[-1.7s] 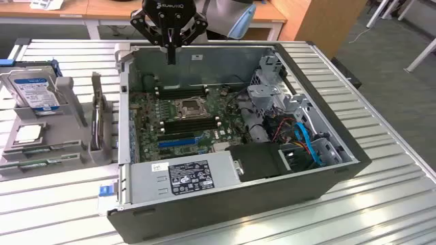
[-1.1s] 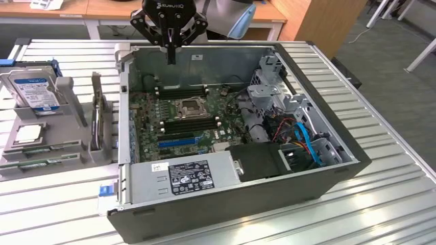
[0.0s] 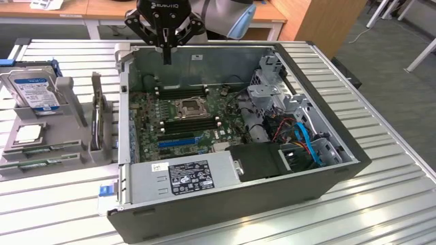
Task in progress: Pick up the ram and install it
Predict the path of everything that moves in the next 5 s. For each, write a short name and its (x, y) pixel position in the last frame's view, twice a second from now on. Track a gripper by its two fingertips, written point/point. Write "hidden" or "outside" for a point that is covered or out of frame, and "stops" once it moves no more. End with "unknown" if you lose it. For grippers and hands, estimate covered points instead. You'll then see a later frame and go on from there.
black robot gripper: (166, 64)/(170, 64) (164, 64)/(168, 64) (162, 65)/(166, 65) (159, 65)/(163, 65) (157, 65)/(161, 65) (155, 65)/(159, 65) (153, 65)/(157, 65) (150, 65)/(154, 65) (148, 65)/(152, 65) (146, 65)/(150, 65) (143, 66)/(147, 66)

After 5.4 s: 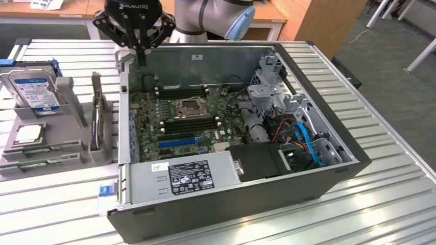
black robot gripper: (140, 66)/(144, 66) (137, 66)/(141, 66) (134, 66)/(138, 66) (131, 66)/(136, 66) (128, 67)/(133, 67) (126, 67)/(130, 67) (124, 67)/(128, 67) (121, 67)/(126, 67) (119, 67)/(123, 67) (116, 67)/(121, 67) (114, 67)/(119, 67)

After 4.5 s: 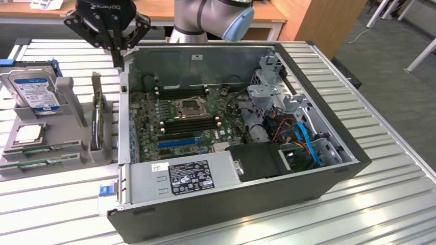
black robot gripper: (116, 67)/(121, 67) (114, 67)/(119, 67) (111, 67)/(116, 67) (109, 67)/(114, 67) (106, 67)/(111, 67) (104, 68)/(108, 68) (101, 68)/(106, 68) (98, 68)/(103, 68) (95, 68)/(100, 68) (92, 69)/(97, 69) (89, 69)/(94, 69)

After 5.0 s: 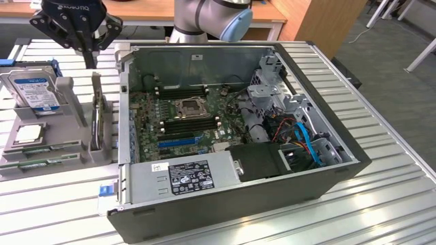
black robot gripper: (89, 69)/(94, 69) (84, 69)/(89, 69) (79, 69)/(85, 69) (75, 69)/(80, 69) (71, 69)/(76, 69) (67, 70)/(73, 70) (63, 70)/(69, 70) (60, 70)/(65, 70) (56, 70)/(61, 70) (52, 71)/(57, 71) (48, 71)/(54, 71)

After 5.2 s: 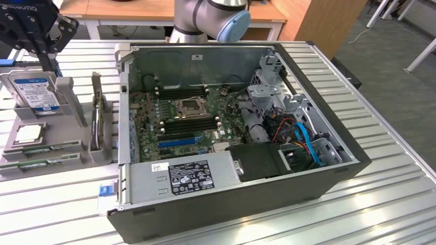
black robot gripper: (46, 71)/(52, 71) (42, 71)/(49, 71) (39, 72)/(45, 72) (35, 72)/(41, 72) (30, 72)/(37, 72) (26, 72)/(33, 72) (21, 73)/(28, 73) stops

